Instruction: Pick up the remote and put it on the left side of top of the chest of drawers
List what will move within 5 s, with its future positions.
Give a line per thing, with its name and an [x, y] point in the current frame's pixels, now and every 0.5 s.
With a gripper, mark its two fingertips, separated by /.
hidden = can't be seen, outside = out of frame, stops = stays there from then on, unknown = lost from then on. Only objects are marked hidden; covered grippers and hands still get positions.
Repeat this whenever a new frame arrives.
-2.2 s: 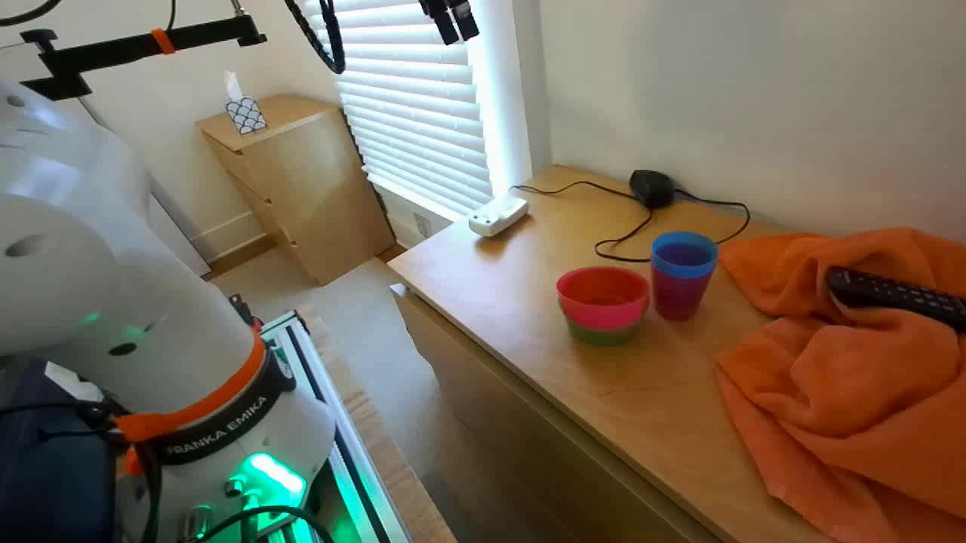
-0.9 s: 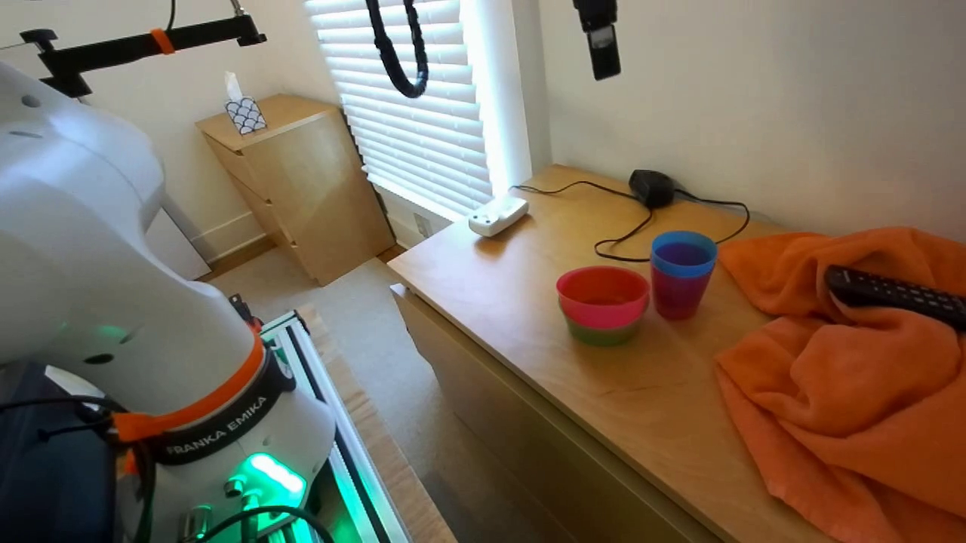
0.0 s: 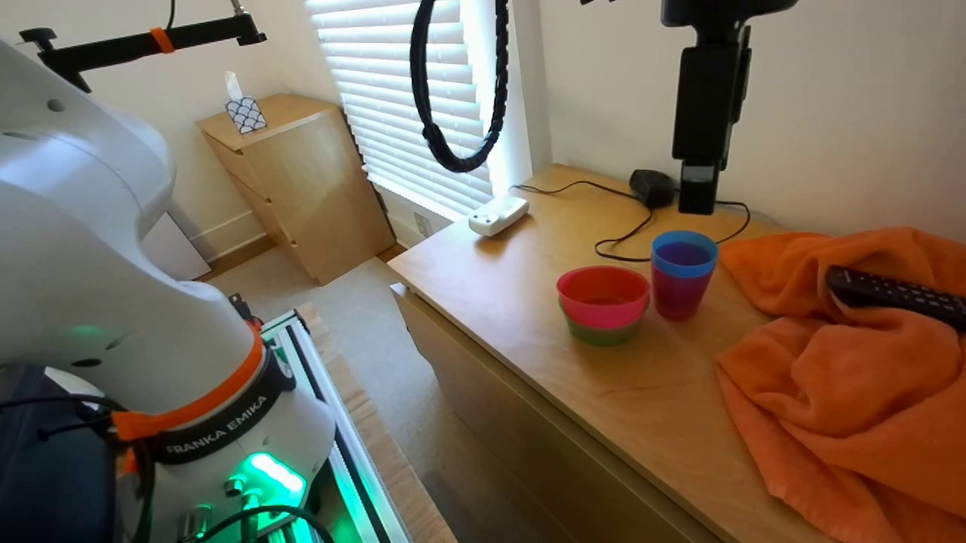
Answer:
black remote control: [933, 305] [933, 305] [933, 305] [933, 305] [933, 305] [933, 305] [933, 305] [947, 305] [953, 293] [903, 203] [799, 160]
gripper: [699, 214]/[712, 174] [901, 314]/[884, 241] outside outside outside outside/[961, 271] outside/[944, 296] outside/[953, 314] outside [911, 220]/[887, 191] [791, 171]/[780, 148]

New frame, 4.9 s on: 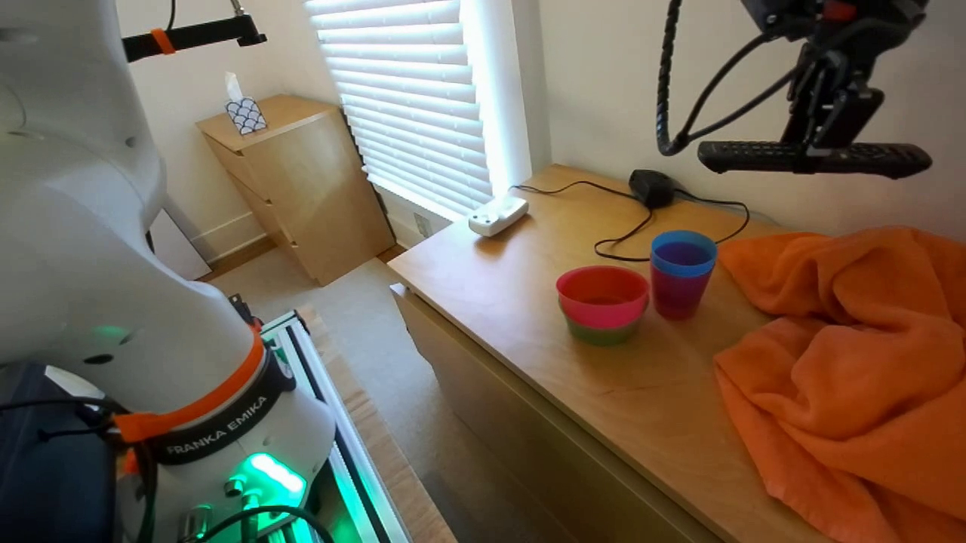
black remote control: [814, 158] [701, 169] [589, 180] [484, 191] [476, 201] [476, 214] [506, 229] [529, 224] [552, 210] [547, 209] [537, 210]
gripper: [805, 174]/[792, 151] [698, 169]/[696, 145] [569, 188]/[568, 165] [485, 200]/[479, 181] [487, 196]/[481, 176] [478, 230]/[463, 211] [529, 234]/[505, 224] [544, 231]/[520, 223] [568, 213]/[543, 210] [562, 203]/[539, 197] [550, 213]/[527, 206]

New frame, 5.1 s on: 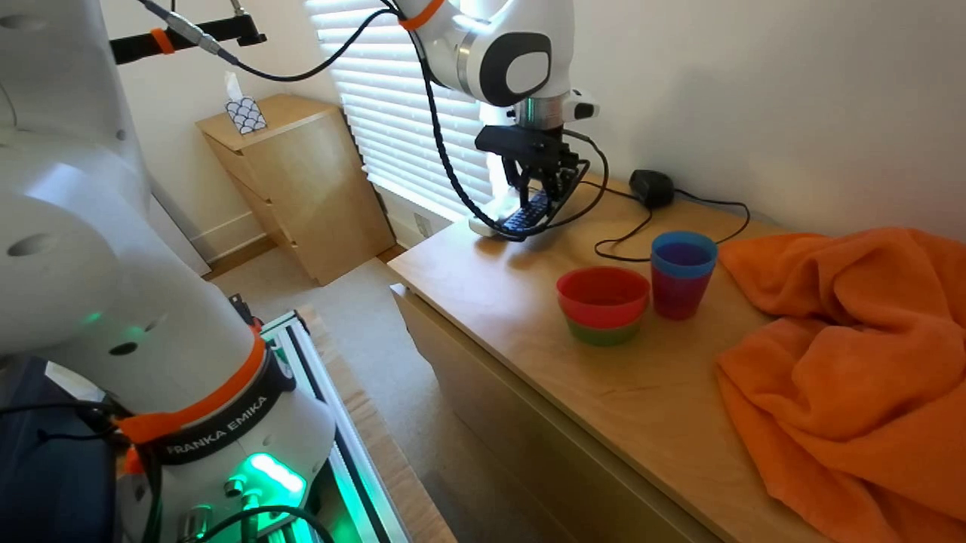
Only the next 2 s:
black remote control: [536, 210] [536, 210] [531, 215] [525, 222] [519, 228]

